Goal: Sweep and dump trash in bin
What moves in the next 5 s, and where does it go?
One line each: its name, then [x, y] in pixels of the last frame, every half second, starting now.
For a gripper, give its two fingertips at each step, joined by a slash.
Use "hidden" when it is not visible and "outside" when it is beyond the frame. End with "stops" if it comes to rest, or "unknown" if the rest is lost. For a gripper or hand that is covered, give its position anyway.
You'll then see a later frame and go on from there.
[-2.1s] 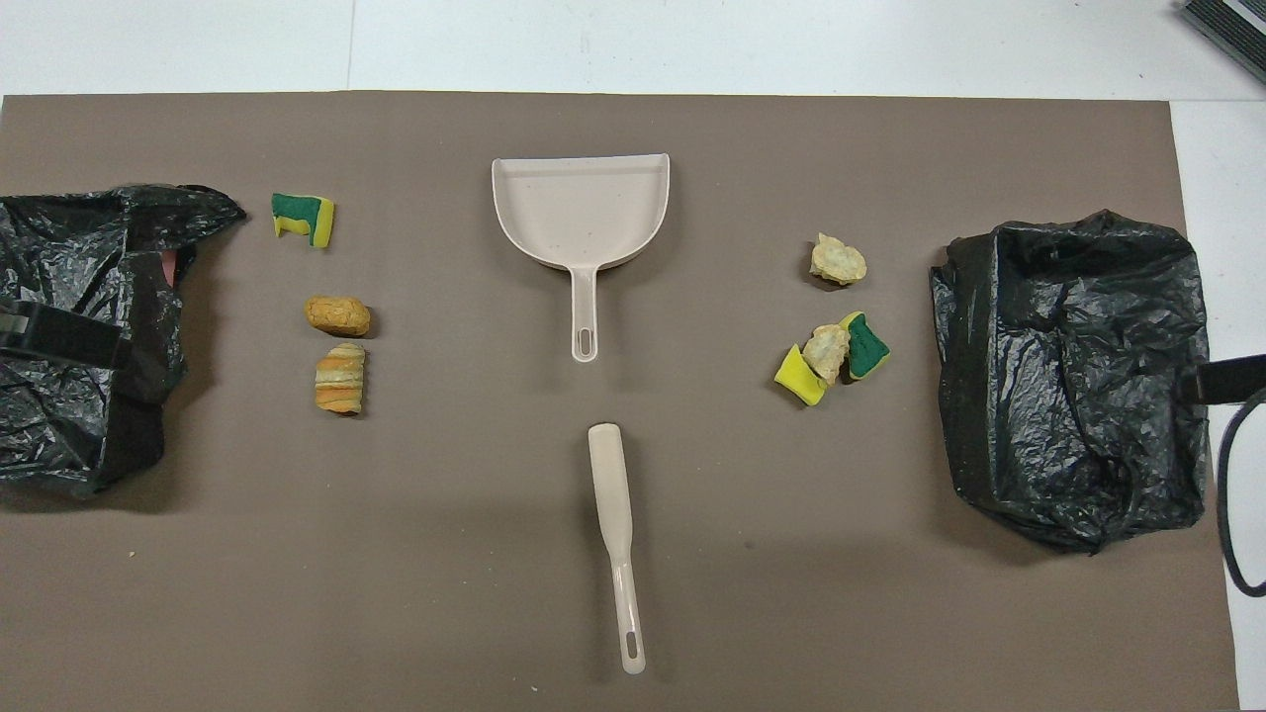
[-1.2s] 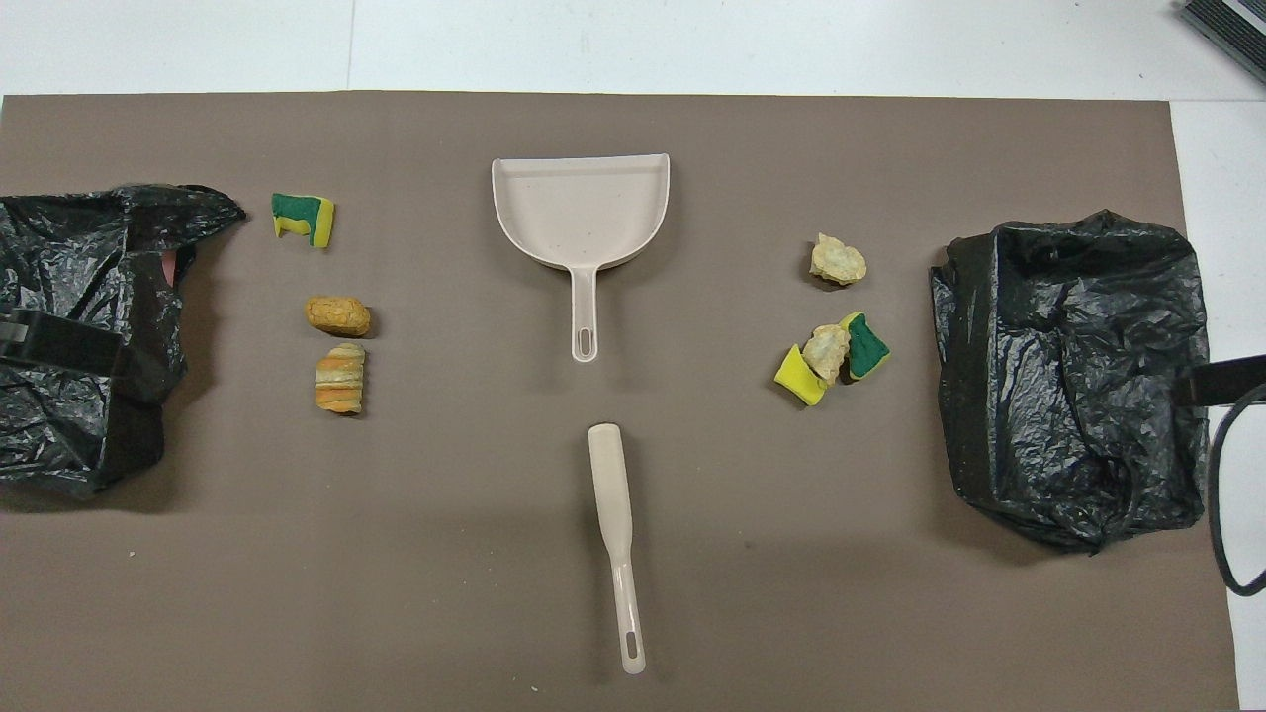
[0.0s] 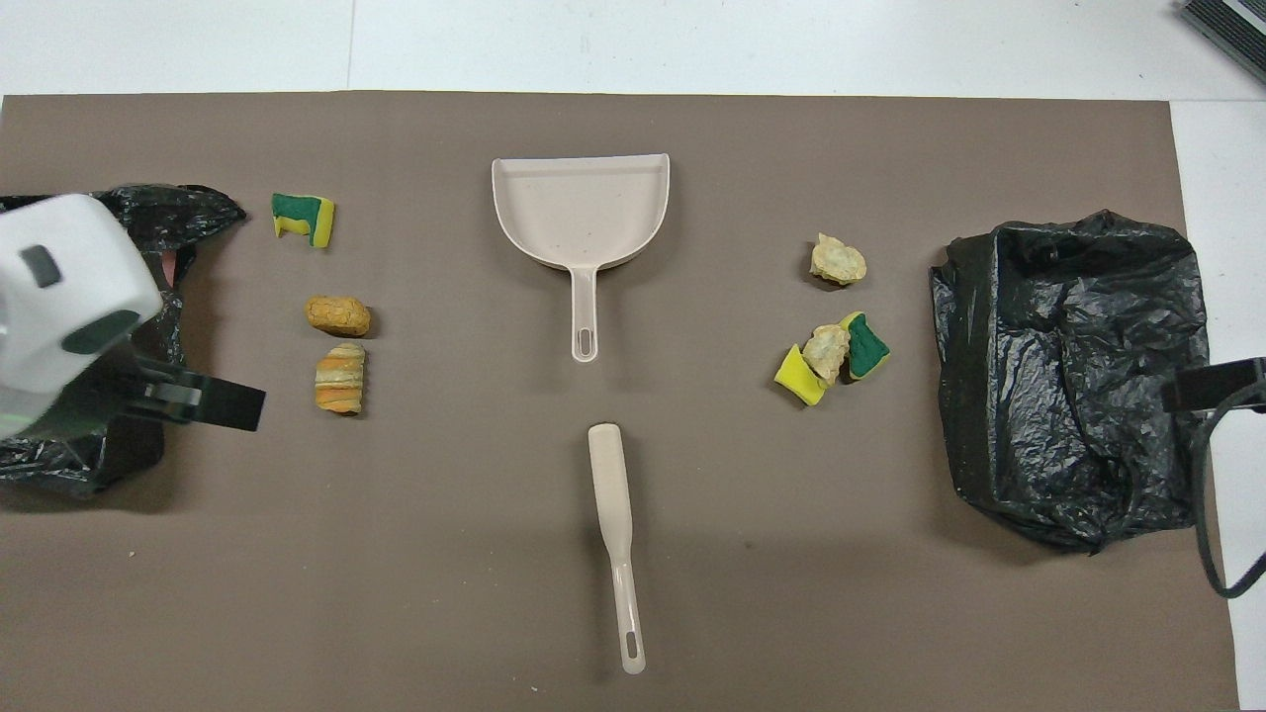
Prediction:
beige hand brush: [617, 542] [617, 542] [617, 542] [617, 542] [617, 542] [618, 542] [558, 499] [441, 416] [335, 330] [237, 237] [201, 191]
robot's left gripper: [258, 412]/[143, 392] [477, 490]/[375, 478] [599, 558]/[511, 551] [653, 584]/[585, 580] [654, 594]/[593, 590] [635, 593]/[612, 591] [586, 570]/[564, 566] [423, 465]/[401, 459] [263, 354]/[244, 340] [178, 265]/[165, 246] [148, 206]/[134, 187]
robot's right gripper: outside/[1173, 395] outside/[1167, 412] [1239, 429]/[1132, 435] [1230, 440]/[1125, 447] [1230, 444]/[1125, 451] [1229, 444]/[1124, 451] [1221, 438]/[1116, 447] [1060, 387]/[955, 391] [783, 318]/[695, 313] [666, 301]/[590, 285] [640, 299]/[568, 293]

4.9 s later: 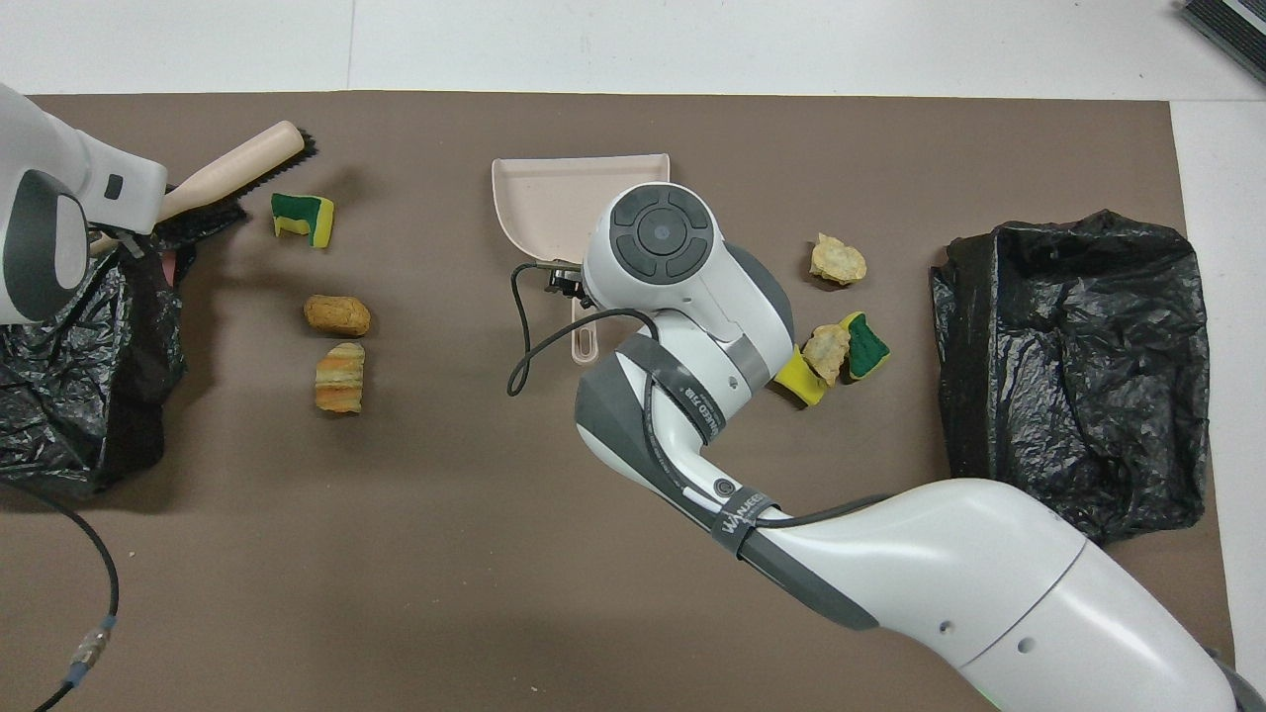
beige dustpan: [582, 233] [582, 233] [597, 226] [619, 270] [593, 362] [575, 396] [568, 409] [566, 417] stops
beige hand brush: [200, 194] [206, 176] [214, 195] [239, 248] [277, 300] [307, 325] [262, 326] [341, 354] [451, 421] [432, 447] [321, 428]
notched green and yellow sponge: [303, 218] [303, 218] [303, 218] [335, 244] [376, 279] [415, 305] [417, 307] [423, 307] [545, 349] [577, 391] [576, 395]
brown nugget: [338, 314] [338, 314] [338, 314] [338, 314] [346, 320] [380, 347] [382, 348] [406, 355] [515, 418] [556, 442] [556, 446]
striped croissant piece: [340, 378] [340, 378] [340, 378] [340, 378] [340, 378] [348, 393] [348, 394] [355, 392] hidden hidden [358, 398]
robot's left gripper: [145, 210]/[131, 191] [172, 198]/[160, 179] [166, 225]/[155, 206] [190, 280]/[178, 262] [249, 348]/[234, 333] [280, 370]/[263, 356] [243, 374]/[221, 366] [330, 401]/[309, 395] [449, 483]/[430, 474] [415, 507]/[394, 500] [316, 473]/[293, 476]
robot's right gripper: [644, 298]/[573, 288] [621, 303]/[563, 300] [611, 292]/[586, 291] [653, 343]/[626, 348] [670, 415]/[654, 436] [666, 422]/[655, 446] [664, 428]/[655, 452] stops

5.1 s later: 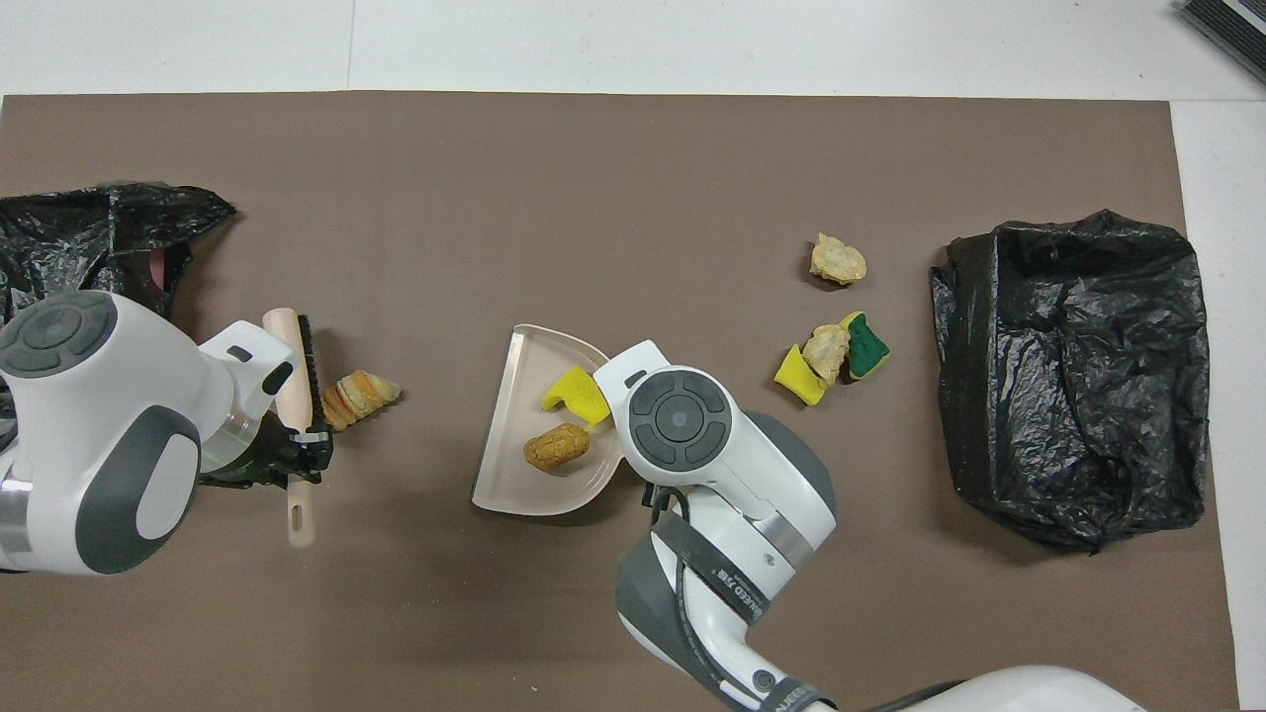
beige dustpan: [566, 425] [566, 425] [568, 417] [585, 429] [572, 437] [577, 441] [598, 455] [612, 465] [634, 444] [797, 382] [1088, 355]
beige hand brush: [293, 423] [301, 433] [380, 445] [380, 439] [387, 437] [408, 443] [488, 507] [520, 528] [471, 495] [490, 539] [559, 610]
notched green and yellow sponge: [576, 396] [576, 396] [587, 392] [603, 395] [590, 403] hidden hidden hidden hidden [821, 367] [1113, 341]
brown nugget: [556, 447] [556, 447] [564, 441] [583, 451] [568, 460] [573, 465] hidden hidden hidden [788, 431] [1074, 413]
striped croissant piece: [358, 398] [358, 398] [432, 390] [433, 390] [443, 386] [460, 384] hidden hidden hidden [765, 365] [1037, 343]
robot's left gripper: [315, 469]/[292, 475] [333, 476]/[312, 482] [397, 491]/[375, 493] [393, 484]/[371, 485] [415, 490]/[394, 489] [450, 502]/[429, 499] [528, 562]/[507, 555] [507, 558]/[485, 551] [473, 545]/[448, 547] [521, 622]/[497, 625] [584, 670]/[561, 672]
robot's right gripper: [668, 432]/[663, 457] [670, 433]/[665, 457] [680, 442]/[672, 465] [696, 449]/[688, 474] [689, 457]/[681, 482] [695, 500]/[683, 524] [714, 513]/[700, 536] [714, 513]/[700, 536] [749, 481]/[733, 504] [993, 407]/[976, 434] outside

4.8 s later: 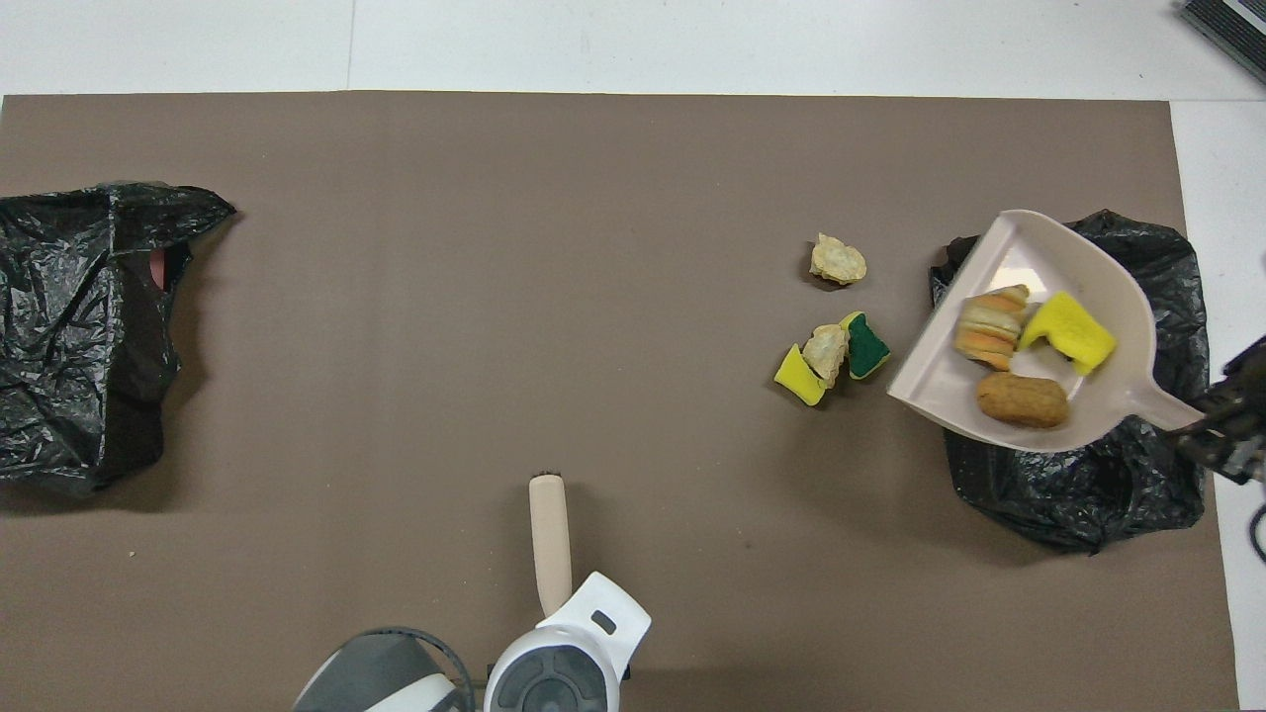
beige dustpan: [1044, 340] [1178, 386] [1179, 410] [1178, 417] [1197, 417] [1200, 432] [1203, 445] [1090, 436] [971, 386] [724, 321] [558, 292]
beige hand brush: [556, 601] [566, 629] [574, 635] stops
notched green and yellow sponge: [1068, 330] [1207, 363] [1185, 369] [1143, 373] [1140, 377] [1062, 391] [1062, 390] hidden hidden [1082, 388] [1082, 388]
brown nugget: [1021, 400] [1185, 441] [1174, 454] [1105, 476] [1090, 483] [1090, 483] [1090, 483] hidden hidden [1090, 483] [1090, 483]
striped croissant piece: [991, 326] [1133, 378] [1122, 399] [1044, 437] [1031, 443] [1031, 443] [1031, 443] hidden hidden [1031, 443] [1031, 443]
robot's left gripper: [576, 659]/[553, 662] [583, 690]/[561, 692] [594, 695]/[572, 698] [610, 683]/[555, 684] [553, 526]/[474, 525] [365, 385]/[275, 370] [193, 351]/[78, 325] [147, 324]/[26, 299] stops
robot's right gripper: [1198, 410]/[1183, 437] outside outside outside outside outside outside [1245, 495]/[1225, 528] [954, 480]/[921, 493] [696, 410]/[667, 412] [570, 388]/[544, 388]

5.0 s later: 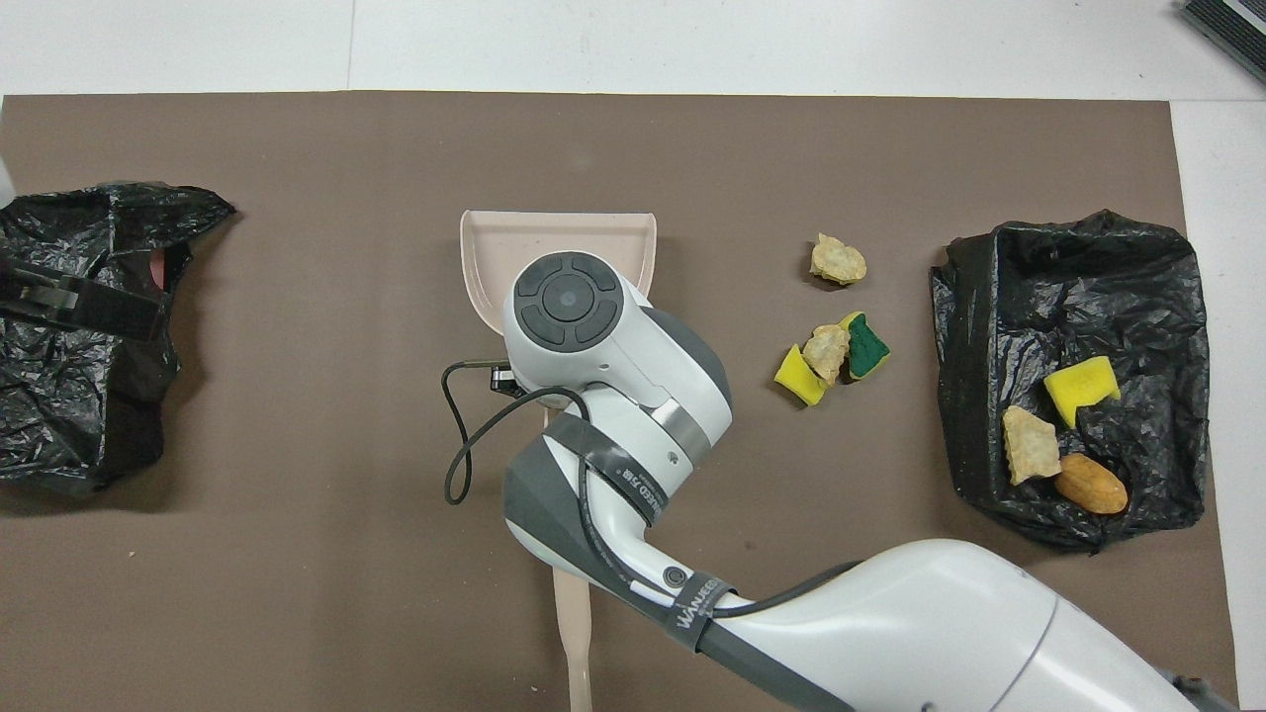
beige dustpan: [558, 293] [556, 285] [554, 285] [554, 285] [554, 285] [554, 285] [554, 285] [554, 284] [551, 278] [567, 296] [589, 333]
beige hand brush: [576, 635] [576, 635] [576, 635] [576, 635] [576, 635] [576, 635] [575, 635] [576, 632] [648, 593] [804, 485] [924, 396]
robot's left gripper: [146, 323]/[25, 298] [140, 323]/[18, 299] [116, 321]/outside [146, 303]/[29, 286] [370, 299]/[274, 287] [517, 329]/[434, 318] [581, 351]/[506, 349] [584, 353]/[527, 354] [556, 344]/[532, 343] [520, 368]/[499, 354] [509, 384]/[497, 362]
robot's right gripper: [571, 389]/[545, 389] [570, 375]/[546, 375] [604, 389]/[526, 390] [634, 483]/[547, 484] [627, 612]/[545, 627] [626, 669]/[550, 687] [615, 689]/[558, 704] [599, 694]/[579, 699] [663, 660]/[640, 662] [826, 539]/[803, 541] [951, 448]/[928, 452]

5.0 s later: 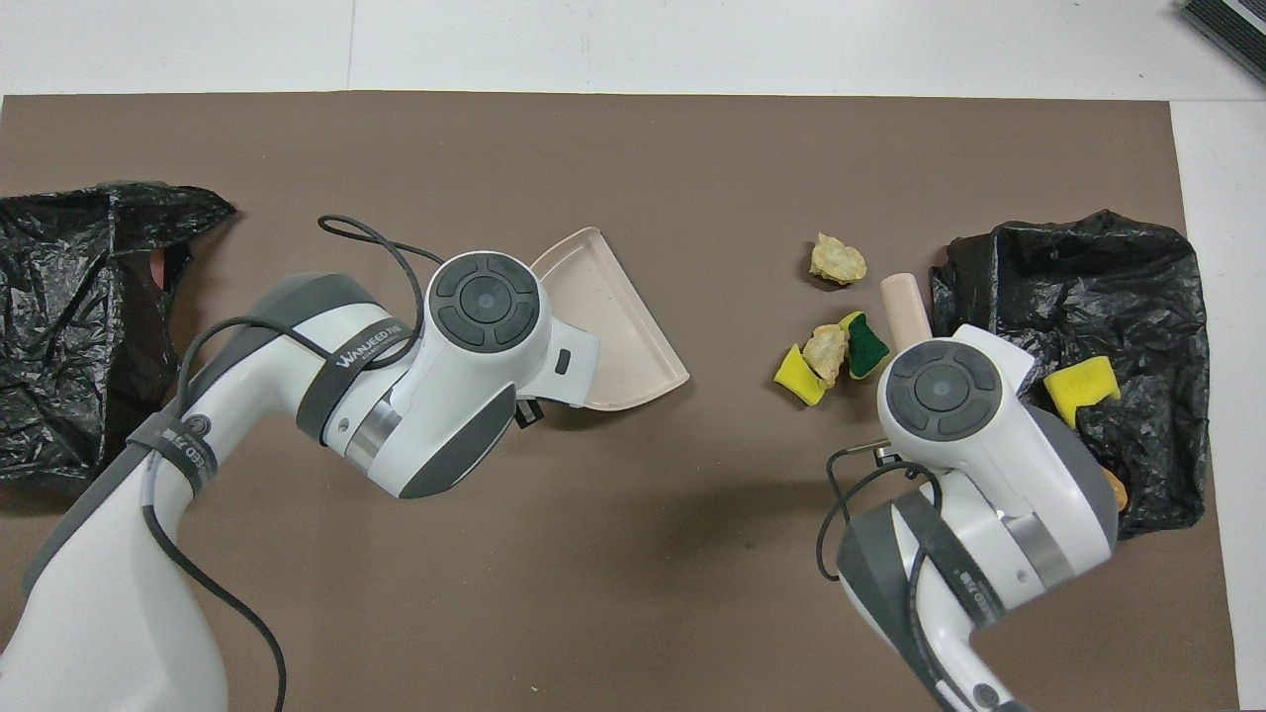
beige dustpan: [588, 330] [615, 387] [625, 409] [612, 421] [600, 410] [586, 394] [586, 394] [586, 394] [578, 392] [542, 377] [391, 351]
beige hand brush: [924, 396] [907, 399] [820, 428] [716, 452] [822, 383] [894, 295] [820, 344] [689, 425] [708, 440] [745, 465] [646, 524]
pale bread chunk with orange crust: [837, 259] [837, 259] [837, 259] [837, 259] [837, 259] [837, 259] [781, 289] [646, 369] [607, 372] [561, 357] [423, 334]
pale bread chunk: [825, 350] [816, 352] [745, 371] [623, 401] [602, 390] [586, 375] [586, 374] [575, 376] [558, 366] [520, 344] [373, 317]
green and yellow sponge piece: [863, 346] [853, 348] [779, 364] [663, 393] [644, 378] [628, 363] [627, 362] [611, 369] [599, 343] [565, 313] [423, 279]
yellow sponge piece: [799, 376] [792, 379] [727, 400] [605, 424] [571, 410] [557, 398] [556, 398] [556, 398] [551, 395] [516, 380] [369, 359]
robot's left gripper: [509, 382]/[496, 360] [534, 431]/[525, 408] [542, 453]/[534, 429] [533, 463]/[526, 439] [510, 446]/[503, 422] [495, 431]/[487, 408] [494, 431]/[487, 407] [494, 431]/[487, 408] [489, 428]/[483, 405] [450, 405]/[446, 381] [295, 378]/[292, 351]
robot's right gripper: [948, 451]/[925, 455] [948, 441]/[926, 446] [846, 476]/[826, 479] [737, 505]/[718, 509] [840, 441]/[820, 447] [944, 338]/[924, 347] [860, 379]/[841, 385] [707, 477]/[689, 482] [720, 483]/[701, 486] [778, 526]/[755, 528] [655, 588]/[632, 588]

